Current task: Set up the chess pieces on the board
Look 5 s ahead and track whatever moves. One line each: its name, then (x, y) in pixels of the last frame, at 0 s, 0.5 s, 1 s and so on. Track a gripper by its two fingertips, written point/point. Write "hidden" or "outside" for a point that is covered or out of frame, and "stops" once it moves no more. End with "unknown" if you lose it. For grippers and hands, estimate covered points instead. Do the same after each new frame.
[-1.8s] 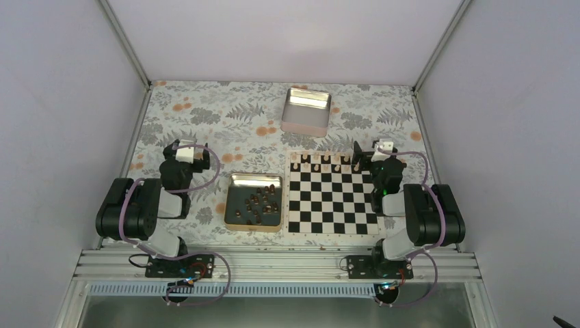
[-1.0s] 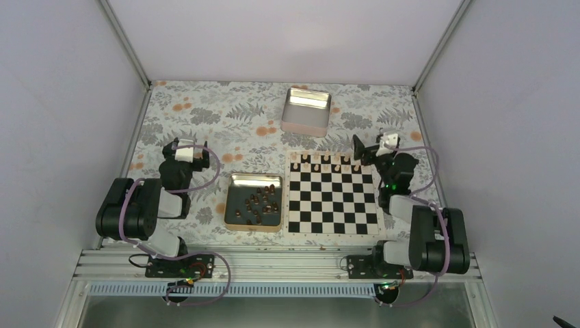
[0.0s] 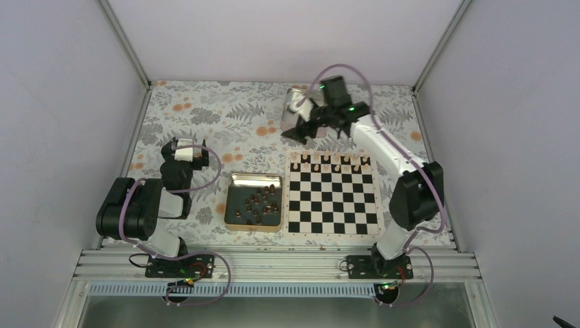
dark brown chess piece: (272, 188) (272, 188) (272, 188) (272, 188) (272, 188) (272, 188) (271, 183) (294, 186) (321, 205) (329, 220) (328, 223)
robot's right gripper: (283, 135)/(291, 110) (274, 175)/(275, 162) (272, 188)/(272, 177) (273, 190)/(273, 179) (273, 190)/(273, 181) (272, 190)/(272, 184) (269, 186)/(269, 183) (298, 176)/(299, 172) (326, 211)/(326, 207) (331, 221)/(331, 217) (329, 224)/(329, 220)

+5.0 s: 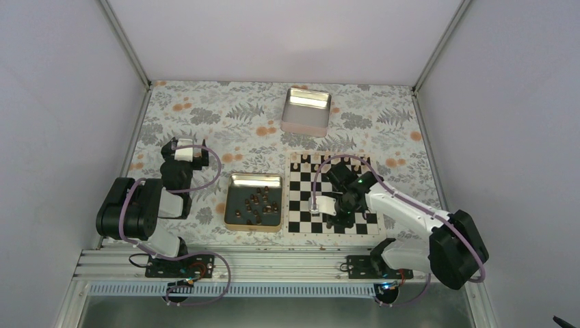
dark brown chess piece: (268, 207) (268, 207) (268, 207) (268, 207) (268, 207) (268, 207) (268, 207) (280, 211) (297, 216) (303, 221) (305, 224)
robot's right gripper: (329, 224)/(329, 220) (328, 226)/(328, 222) (329, 229)/(328, 220) (323, 212)/(322, 199) (278, 200)/(277, 188) (269, 207)/(268, 198) (268, 210)/(268, 206) (268, 204)/(267, 202) (292, 205)/(292, 202) (307, 224)/(307, 222) (304, 225)/(304, 223)

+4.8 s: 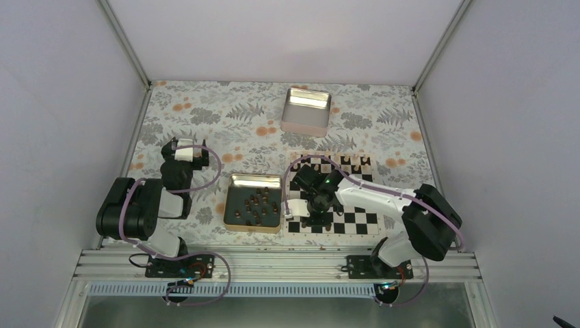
dark brown chess piece: (265, 198) (265, 198) (265, 198) (265, 198) (265, 198) (265, 198) (265, 198) (278, 181) (317, 190) (356, 221) (360, 225)
robot's right gripper: (304, 224)/(304, 222) (305, 226)/(305, 223) (307, 230)/(305, 221) (287, 205)/(285, 194) (265, 201)/(263, 192) (263, 198)/(262, 191) (264, 198)/(264, 195) (266, 188)/(266, 186) (338, 175)/(339, 174) (353, 221)/(354, 219) (360, 221)/(360, 219)

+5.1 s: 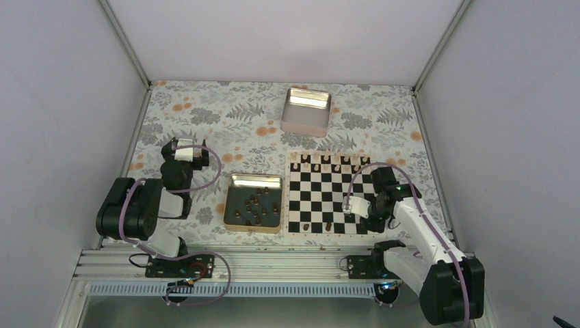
dark brown chess piece: (256, 200) (256, 200) (256, 200) (256, 200) (256, 200) (256, 200) (256, 200) (256, 200) (257, 199) (257, 196) (268, 191)
robot's right gripper: (362, 223)/(363, 221) (363, 227)/(363, 224) (362, 228)/(362, 224) (361, 223)/(361, 215) (332, 187)/(332, 178) (266, 190)/(265, 182) (252, 198)/(250, 190) (253, 201)/(252, 193) (259, 204)/(257, 197) (259, 201)/(258, 198) (267, 175)/(266, 172)

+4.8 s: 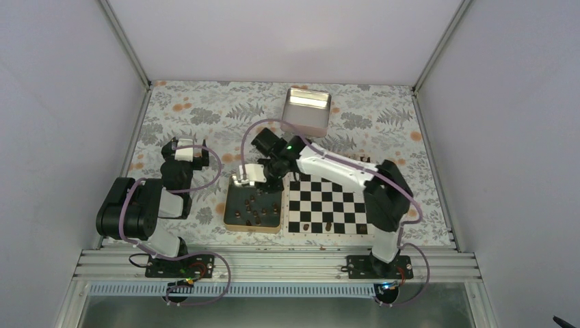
dark brown chess piece: (258, 190) (286, 194) (310, 200) (315, 211) (316, 218) (316, 223) stops
robot's right gripper: (258, 189)/(258, 186) (294, 180)/(294, 176) (311, 201)/(311, 198) (315, 212)/(315, 209) (316, 220)/(315, 218) (315, 225)/(314, 222) (315, 226)/(314, 223) (315, 225)/(314, 222) (315, 227)/(314, 222) (318, 230)/(316, 222) (299, 200)/(297, 188)

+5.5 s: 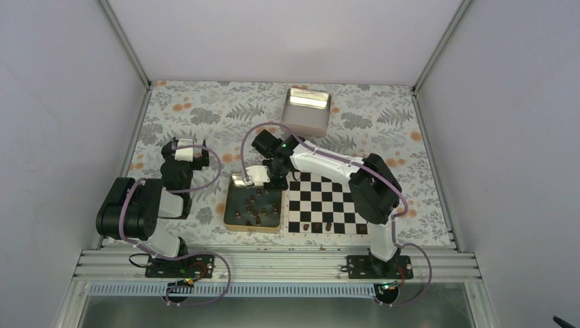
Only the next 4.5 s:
dark brown chess pawn: (266, 190) (266, 190) (266, 190) (266, 190) (271, 192) (286, 199) (292, 210) (294, 214) stops
robot's right gripper: (268, 192)/(266, 182) (263, 188)/(262, 179) (265, 191)/(264, 183) (266, 191)/(265, 186) (268, 191)/(268, 189) (290, 204)/(290, 201) (293, 213)/(293, 210) (292, 214)/(292, 211) (294, 218)/(293, 212) (285, 200)/(283, 190)

